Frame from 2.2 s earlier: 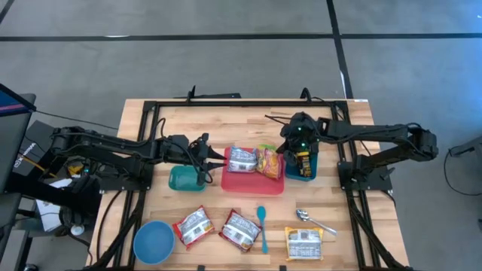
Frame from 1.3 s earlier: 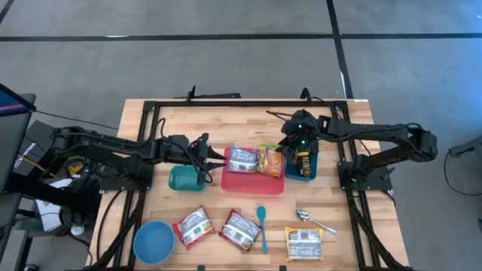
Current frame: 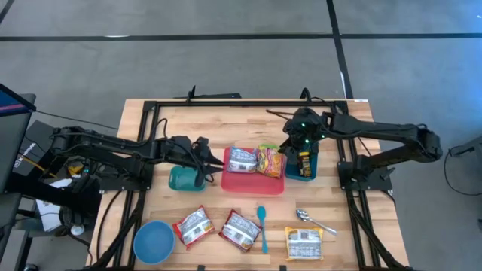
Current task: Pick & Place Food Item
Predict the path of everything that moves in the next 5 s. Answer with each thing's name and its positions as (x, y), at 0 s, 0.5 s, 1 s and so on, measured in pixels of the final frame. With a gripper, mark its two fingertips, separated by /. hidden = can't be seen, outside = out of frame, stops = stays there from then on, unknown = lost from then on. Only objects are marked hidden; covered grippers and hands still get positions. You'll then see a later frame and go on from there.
robot's left gripper: (225, 165)/(224, 170) (216, 187)/(214, 191) (207, 209)/(205, 213) (212, 177)/(213, 180) (209, 145)/(211, 147) (198, 138)/(201, 139) (204, 137)/(205, 137) (203, 148)/(203, 148) (203, 144)/(203, 144) (201, 145)/(204, 145) (206, 150)/(210, 150)
robot's right gripper: (278, 152)/(280, 148) (278, 159)/(280, 154) (275, 160)/(277, 154) (275, 161)/(277, 155) (276, 157)/(278, 151) (276, 148)/(279, 143) (278, 139)/(282, 134) stops

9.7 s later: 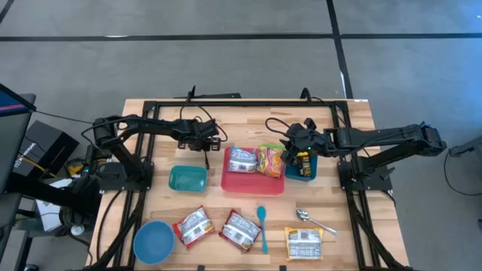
dark metal spoon: (206, 154) (205, 152) (204, 150) (203, 148) (203, 145) (205, 143) (208, 146) (216, 148) (224, 153) (230, 160) (229, 165)
robot's left gripper: (204, 148)/(207, 148) (204, 148)/(205, 148) (205, 146)/(205, 146) (205, 143)/(205, 143) (206, 139)/(206, 139) (208, 138)/(208, 138) (209, 144)/(209, 144) (215, 149)/(215, 149) (226, 150)/(226, 150) (233, 163)/(233, 163) (233, 169)/(233, 169)
robot's right gripper: (280, 140)/(284, 135) (280, 140)/(284, 135) (280, 140)/(284, 135) (280, 140)/(284, 135) (280, 140)/(284, 135) (280, 140)/(284, 135) (280, 140)/(284, 135) (279, 139)/(282, 134) (275, 140)/(277, 134) (265, 155)/(266, 148) (255, 160)/(256, 154)

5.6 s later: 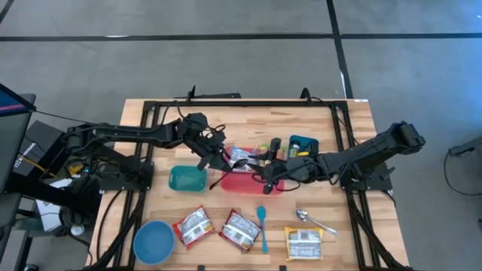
dark metal spoon: (229, 172) (229, 172) (229, 172) (229, 172) (229, 171) (229, 170) (233, 167) (240, 159) (243, 148) (247, 137) (246, 138)
robot's left gripper: (231, 171)/(231, 172) (231, 172)/(231, 172) (231, 171)/(231, 172) (231, 172)/(231, 172) (231, 171)/(231, 172) (233, 167)/(232, 169) (232, 162)/(230, 165) (235, 150)/(235, 154) (236, 136)/(237, 141) (233, 134)/(234, 139) (230, 132)/(232, 136)
robot's right gripper: (248, 164)/(249, 157) (246, 165)/(247, 158) (242, 163)/(243, 156) (243, 163)/(243, 159) (243, 162)/(243, 161) (243, 162)/(243, 162) (248, 161)/(248, 161) (263, 154)/(263, 154) (274, 142)/(274, 142) (275, 136)/(275, 136) (273, 134)/(273, 134)

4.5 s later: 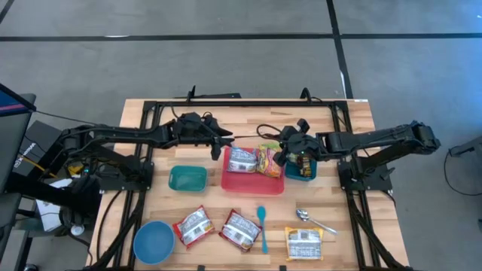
dark metal spoon: (247, 137) (246, 138) (245, 138) (244, 139) (244, 139) (244, 139) (244, 140) (241, 144) (228, 151) (211, 159) (197, 167)
robot's left gripper: (233, 134)/(234, 139) (230, 132)/(232, 136) (231, 134)/(232, 139) (233, 140)/(233, 145) (233, 141)/(233, 143) (233, 142)/(233, 142) (233, 142)/(233, 142) (232, 144)/(232, 145) (217, 150)/(217, 150) (199, 159)/(199, 159) (185, 169)/(185, 169)
robot's right gripper: (275, 136)/(275, 136) (273, 134)/(273, 134) (269, 135)/(269, 135) (266, 137)/(266, 137) (266, 137)/(266, 137) (266, 138)/(266, 138) (265, 139)/(267, 136) (269, 136)/(272, 131) stops

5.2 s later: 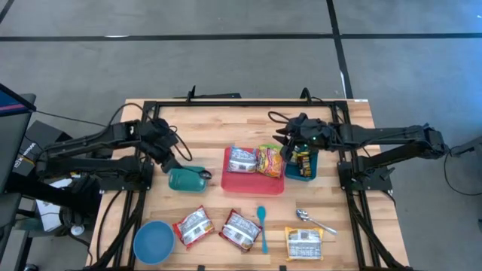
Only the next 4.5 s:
dark metal spoon: (191, 170) (183, 168) (186, 170) (195, 173) (199, 174) stops
green plastic container: (188, 178) (188, 178) (188, 178) (194, 178) (198, 178) stops

